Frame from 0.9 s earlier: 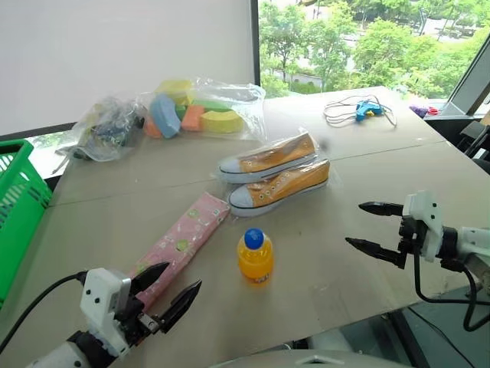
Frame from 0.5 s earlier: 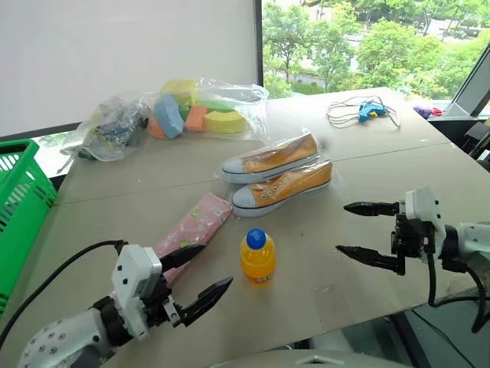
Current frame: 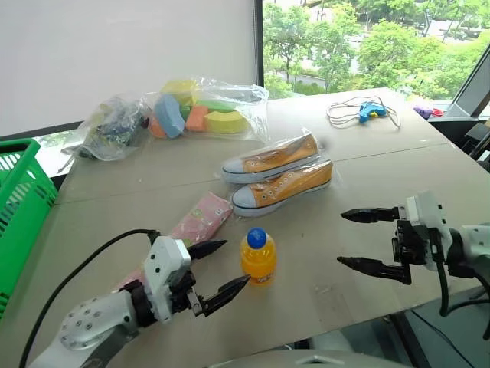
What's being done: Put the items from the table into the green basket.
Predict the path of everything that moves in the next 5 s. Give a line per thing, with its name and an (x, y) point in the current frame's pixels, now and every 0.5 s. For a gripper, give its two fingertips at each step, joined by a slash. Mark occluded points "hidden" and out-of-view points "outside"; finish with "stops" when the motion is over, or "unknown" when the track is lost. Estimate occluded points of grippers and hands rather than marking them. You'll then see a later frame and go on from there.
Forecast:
orange soda bottle with blue cap: (257, 258) (271, 233) (310, 227) (327, 223) (330, 211) (281, 194) (242, 191) hidden hidden hidden hidden
left gripper: (227, 241)/(250, 275) (250, 247)/(257, 261) (256, 223)/(272, 241) (251, 214)/(269, 239) (243, 216)/(263, 241) (248, 191)/(269, 194) (231, 177)/(250, 171) outside outside outside (142, 195)/(170, 209)
right gripper: (341, 215)/(337, 259) (336, 216)/(333, 261) (333, 217)/(328, 260) (332, 217)/(320, 238) (334, 209)/(319, 224) (290, 190)/(274, 219) (265, 178)/(255, 214) (234, 152)/(228, 196) (199, 122)/(198, 176) (184, 109)/(186, 167) (219, 120)/(219, 172)

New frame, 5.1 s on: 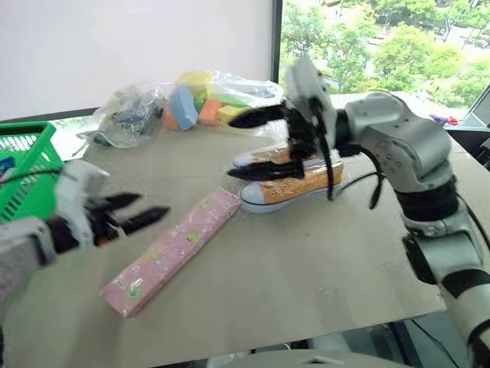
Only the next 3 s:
long pink patterned package: (167, 255) (162, 252) (101, 222) (39, 191) hidden hidden hidden
left gripper: (142, 195)/(170, 209) (162, 232)/(188, 252) outside outside outside outside (28, 77)/(80, 90)
right gripper: (228, 123)/(227, 173) (267, 155)/(262, 197) (248, 129)/(239, 174) (229, 102)/(217, 150) (214, 63)/(195, 113) (207, 77)/(192, 129) (255, 102)/(239, 141)

